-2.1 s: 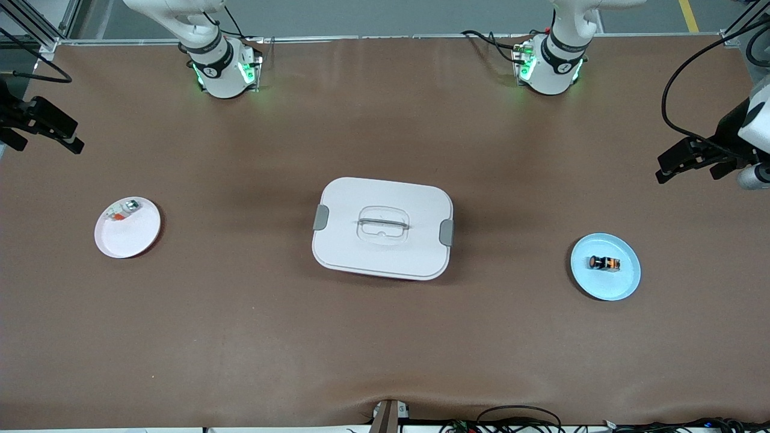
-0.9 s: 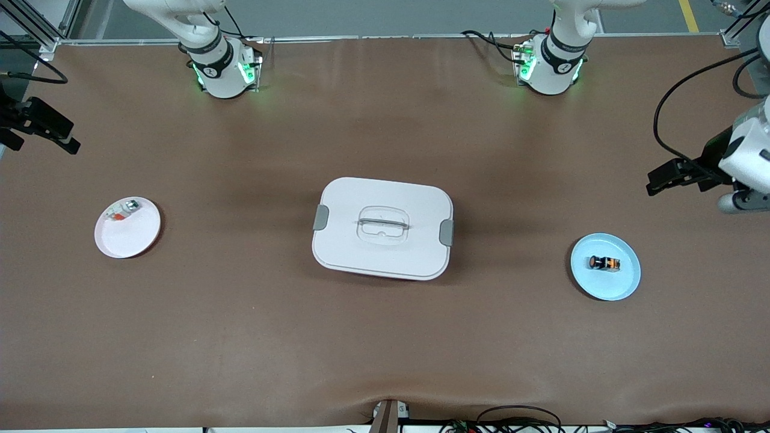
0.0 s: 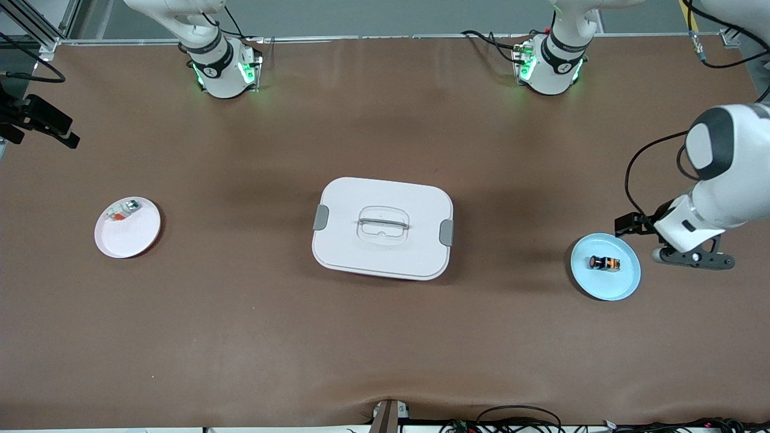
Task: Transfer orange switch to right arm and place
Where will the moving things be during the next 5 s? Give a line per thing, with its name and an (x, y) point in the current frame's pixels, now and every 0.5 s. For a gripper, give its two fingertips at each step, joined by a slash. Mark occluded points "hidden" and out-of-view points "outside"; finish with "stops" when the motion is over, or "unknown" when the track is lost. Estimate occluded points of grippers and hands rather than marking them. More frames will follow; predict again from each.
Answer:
orange and black switch: (604, 263) (604, 263) (604, 263) (604, 263) (604, 263) (604, 263) (604, 263) (604, 263) (607, 259) (612, 250) (617, 242)
robot's left gripper: (617, 235)/(657, 239) (609, 253)/(646, 258) (600, 262)/(635, 268) (595, 263)/(629, 270) (590, 261)/(623, 268) (590, 259)/(622, 266) (589, 258)/(621, 265) (592, 260)/(616, 265) (593, 261)/(617, 267) (615, 247)/(642, 251) (619, 237)/(648, 236)

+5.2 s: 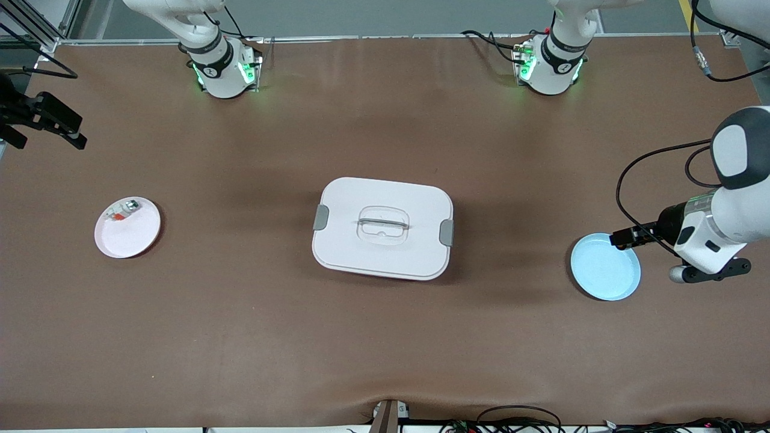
orange and black switch: (620, 238) (591, 233) (559, 194) (475, 165) (412, 161) (372, 172) (357, 179) stops
robot's left gripper: (613, 241)/(640, 236) (581, 238)/(601, 223) (542, 211)/(554, 188) (457, 186)/(470, 161) (396, 186)/(404, 158) (360, 196)/(364, 167) (347, 205)/(350, 175) stops
robot's right gripper: (27, 144)/(82, 145) (28, 144)/(84, 145) (35, 148)/(90, 147) (82, 154)/(133, 147) (192, 166)/(232, 150) (276, 166)/(309, 149) (305, 183)/(336, 164) (330, 186)/(362, 165) (331, 190)/(363, 169) (333, 194)/(365, 173) (336, 198)/(368, 178)

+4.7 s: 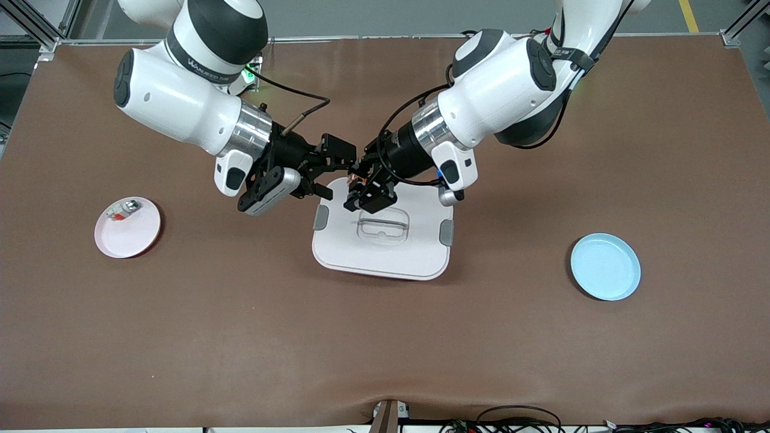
orange and black switch: (357, 180) (357, 180) (357, 181) (356, 181) (328, 193) (279, 213) (232, 227) (187, 231) (149, 234) (130, 229) (118, 224)
robot's left gripper: (347, 206)/(350, 177) (347, 207)/(350, 177) (347, 208)/(350, 179) (348, 208)/(351, 179) (351, 213)/(355, 175) (362, 217)/(365, 179) (396, 206)/(411, 175) (462, 200)/(486, 174) (570, 198)/(602, 186) (602, 202)/(648, 200) (618, 202)/(668, 206)
robot's right gripper: (334, 195)/(366, 174) (338, 198)/(369, 179) (356, 192)/(370, 183) (356, 192)/(370, 183) (342, 201)/(356, 188) (289, 220)/(301, 205) (209, 230)/(218, 214) (167, 236)/(174, 220) (139, 243)/(144, 228) (119, 237)/(123, 222) (104, 231)/(110, 217)

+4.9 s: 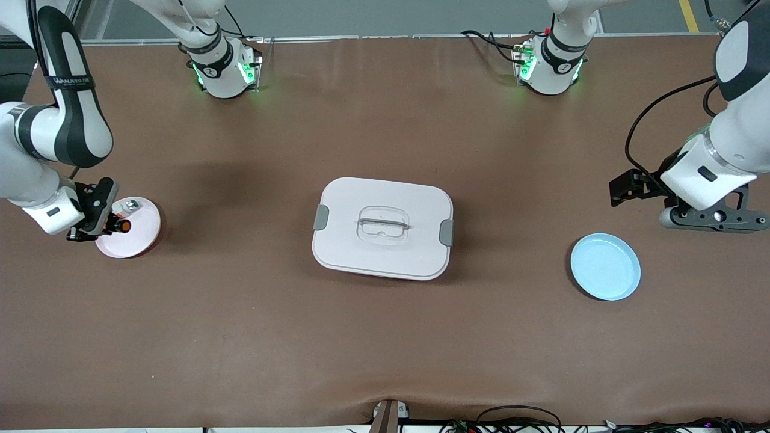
orange and black switch: (118, 225) (117, 221) (119, 224) (123, 226) (127, 228) stops
robot's left gripper: (615, 202)/(664, 205) (625, 204)/(676, 208) (622, 206)/(673, 209) (626, 207)/(677, 209) (630, 200)/(681, 201) (629, 190)/(678, 191) (636, 192)/(684, 191) (629, 207)/(678, 210) (639, 210)/(689, 212) (656, 199)/(708, 201) (662, 198)/(715, 200)
robot's right gripper: (106, 232)/(111, 218) (105, 228)/(112, 215) (108, 230)/(114, 218) (116, 232)/(121, 220) (119, 235)/(124, 223) (123, 237)/(128, 225) (121, 244)/(130, 218) (94, 246)/(105, 215) (42, 238)/(61, 203) (30, 227)/(67, 197) (40, 210)/(86, 193)

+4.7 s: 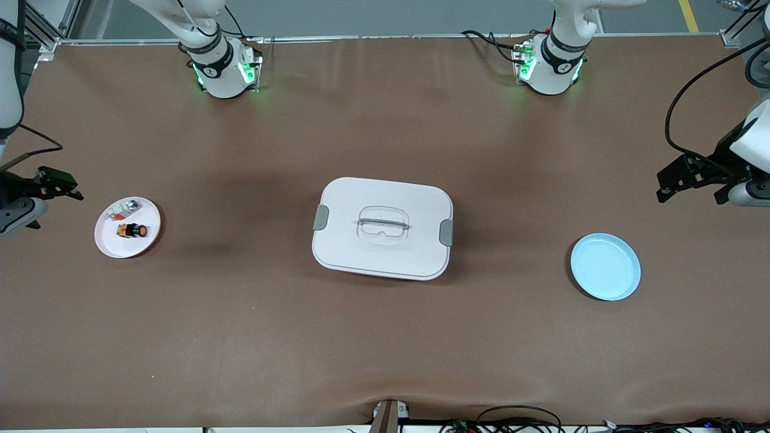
robot's left gripper: (661, 199)/(715, 200) (661, 198)/(714, 199) (656, 193)/(709, 194) (649, 189)/(701, 190) stops
robot's right gripper: (38, 223)/(78, 197) (40, 209)/(88, 194) (24, 194)/(74, 187) (1, 163)/(55, 161) (5, 153)/(58, 151) (19, 162)/(73, 157) (8, 157)/(64, 154) (14, 154)/(69, 149) (25, 141)/(79, 137) (28, 134)/(80, 130) (29, 130)/(80, 130)

